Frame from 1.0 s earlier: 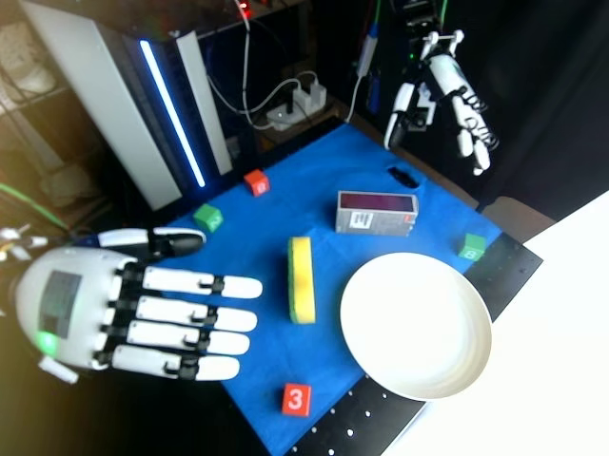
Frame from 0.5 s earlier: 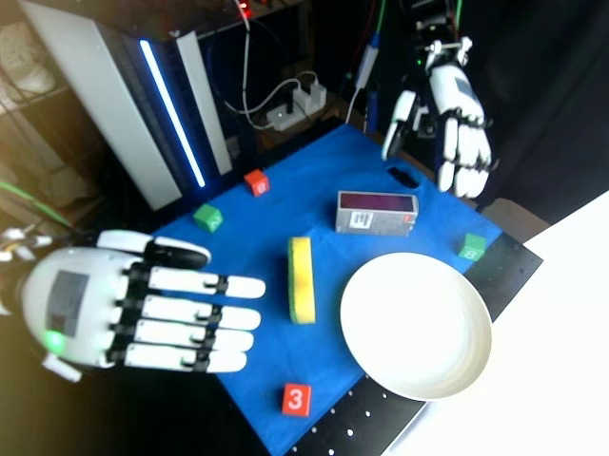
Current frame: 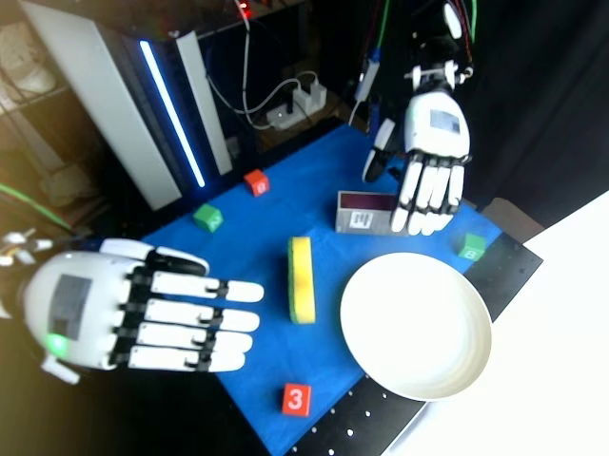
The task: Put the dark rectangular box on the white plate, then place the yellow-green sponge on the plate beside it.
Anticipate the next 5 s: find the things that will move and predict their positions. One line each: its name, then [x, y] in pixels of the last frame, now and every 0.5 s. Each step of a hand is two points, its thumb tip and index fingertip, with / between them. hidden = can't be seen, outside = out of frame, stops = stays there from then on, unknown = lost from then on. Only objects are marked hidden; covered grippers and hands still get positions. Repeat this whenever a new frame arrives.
dark rectangular box: [377, 214] [378, 215] [405, 222] [429, 241] [436, 300] [435, 331] [426, 336] stops
left robot hand: [207, 270]/[263, 294] [209, 270]/[265, 293] [214, 269]/[270, 293] [218, 269]/[274, 296] [222, 269]/[278, 304] [227, 262]/[285, 298] [231, 262]/[288, 294] [239, 260]/[304, 278] [253, 268]/[327, 279] [284, 267]/[356, 263] [290, 268]/[336, 274]
right robot hand: [366, 180]/[396, 230] [375, 198]/[392, 237] [398, 203]/[429, 232] [419, 219]/[462, 241] [426, 269]/[478, 302] [429, 281]/[502, 342] [404, 237]/[493, 295] [373, 162]/[450, 186] [346, 137]/[420, 150] [340, 125]/[421, 130] [339, 127]/[419, 133]

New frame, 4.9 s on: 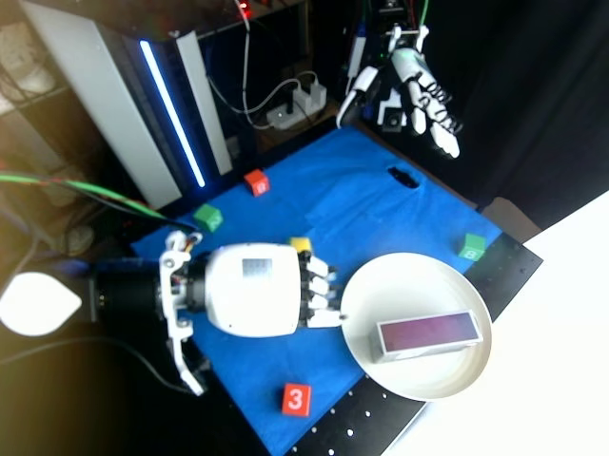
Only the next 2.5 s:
yellow-green sponge: [302, 280] [335, 270] [368, 261] [401, 251] [396, 267] [393, 268]
left robot hand: [284, 269]/[329, 276] [317, 262]/[364, 268] [350, 256]/[398, 260] [383, 249]/[433, 253] [381, 238]/[478, 256] [342, 221]/[456, 241]
right robot hand: [340, 126]/[420, 132] [338, 127]/[418, 135] [337, 128]/[416, 137] [336, 129]/[415, 140] [336, 131]/[412, 143] [338, 123]/[420, 130]

